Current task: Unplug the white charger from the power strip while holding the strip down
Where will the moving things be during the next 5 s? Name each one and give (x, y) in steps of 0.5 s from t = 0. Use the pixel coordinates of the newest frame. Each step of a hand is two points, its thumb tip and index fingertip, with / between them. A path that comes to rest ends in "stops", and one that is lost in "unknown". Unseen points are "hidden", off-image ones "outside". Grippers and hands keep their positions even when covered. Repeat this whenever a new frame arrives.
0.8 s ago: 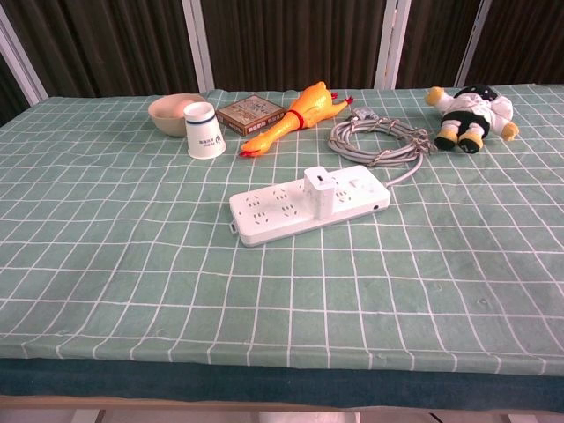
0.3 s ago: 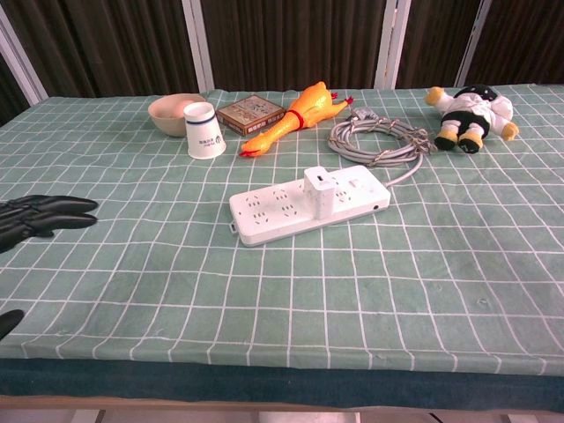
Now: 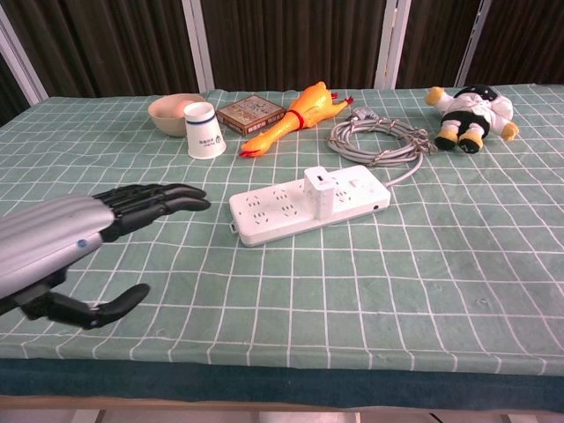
left robot hand: (147, 287)/(209, 204) (238, 272)/(286, 204) (270, 264)/(308, 206) (262, 264)/(297, 211) (262, 267)/(297, 214) (264, 267)/(300, 215) (264, 269)/(301, 217) stops
right robot hand: outside outside (558, 224)/(485, 103) (504, 219)/(435, 107) (427, 217)/(365, 121) (379, 222)/(325, 139) (354, 223)/(309, 156) (343, 227)/(304, 169) (333, 230)/(298, 177) (330, 226)/(303, 185) (330, 224)/(305, 186)

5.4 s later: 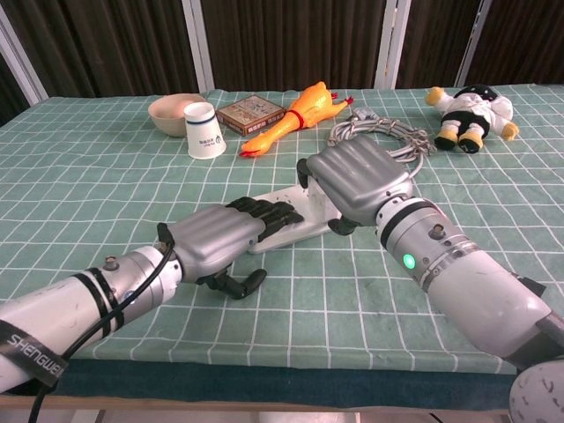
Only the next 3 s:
white charger: (324, 197) (324, 191) (329, 161) (386, 148) (478, 188) (491, 228) (450, 239)
left robot hand: (264, 272)/(303, 219) (264, 271)/(304, 219) (269, 270)/(308, 216) (272, 251)/(312, 190) (245, 216)/(286, 148) (221, 224)/(264, 156) (212, 217)/(256, 148)
right robot hand: (330, 223)/(305, 186) (328, 219)/(305, 180) (329, 192)/(309, 148) (389, 179)/(362, 137) (491, 214)/(449, 181) (520, 247)/(462, 211) (516, 256)/(423, 187)

